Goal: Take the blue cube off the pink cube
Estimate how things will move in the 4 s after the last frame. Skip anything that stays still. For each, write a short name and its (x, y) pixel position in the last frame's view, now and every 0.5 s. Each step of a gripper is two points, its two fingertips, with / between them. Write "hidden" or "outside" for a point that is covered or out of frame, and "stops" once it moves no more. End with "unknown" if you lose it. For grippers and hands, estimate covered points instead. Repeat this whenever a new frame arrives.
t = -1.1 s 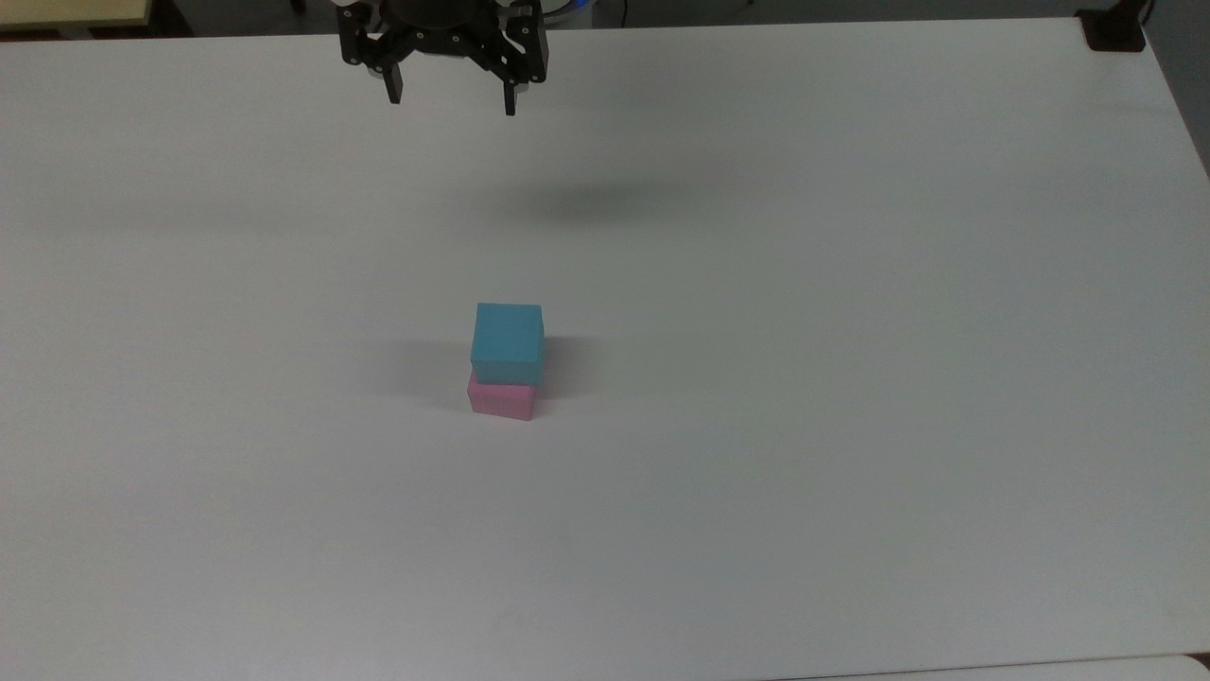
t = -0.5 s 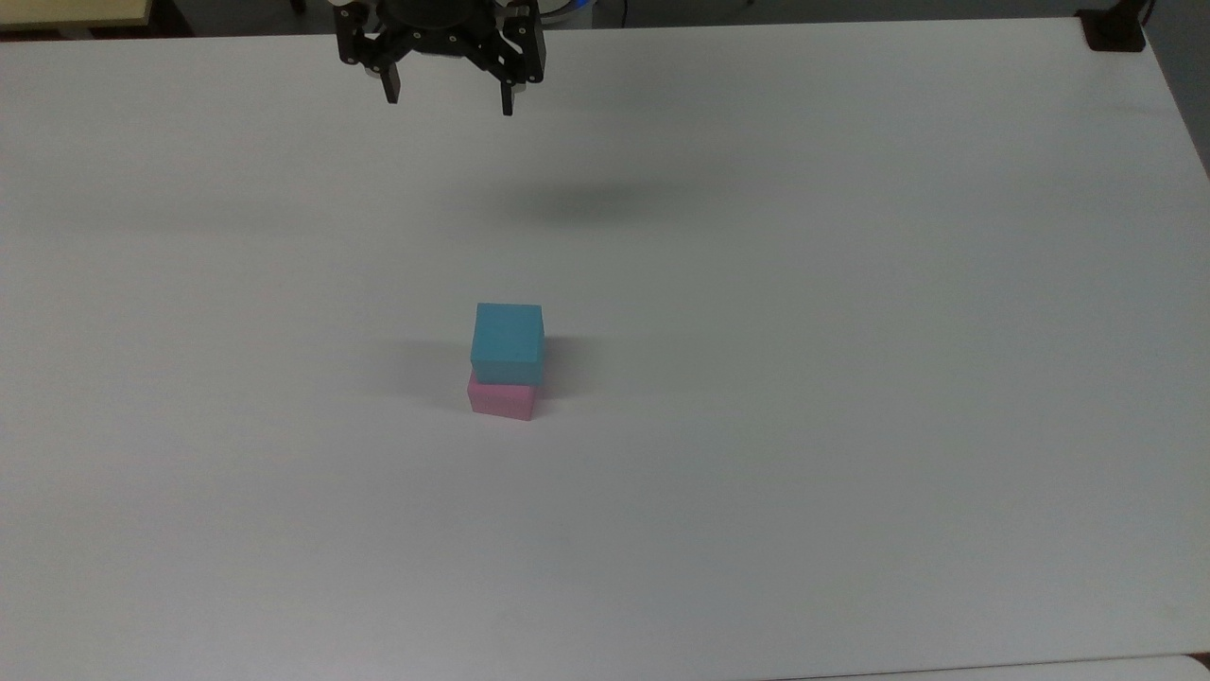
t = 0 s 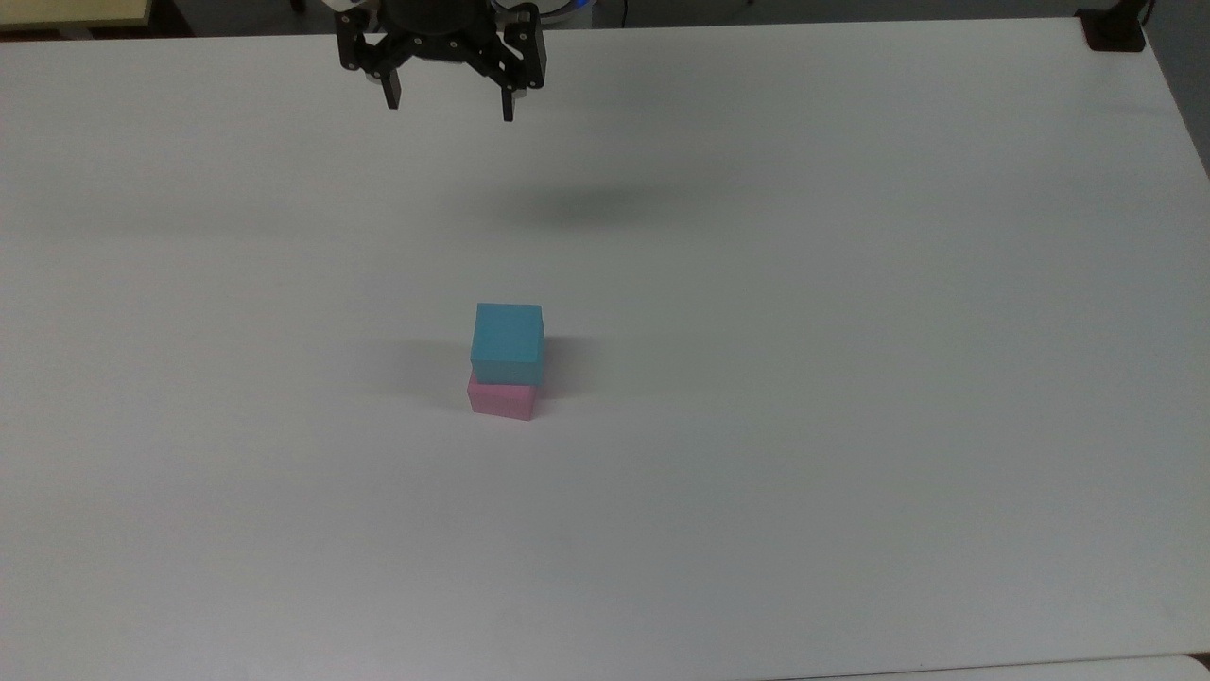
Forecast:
blue cube: (509, 344) (509, 344) (509, 344) (507, 346) (505, 350) (332, 333) (267, 340) (257, 344) (257, 344)
gripper: (399, 104)/(503, 114) (429, 221)/(527, 229) (466, 302)/(557, 312) (495, 319)/(564, 327) (485, 326)/(542, 330) (312, 309)/(367, 313) (244, 320)/(301, 325) (255, 284)/(346, 291) (366, 139)/(470, 146)

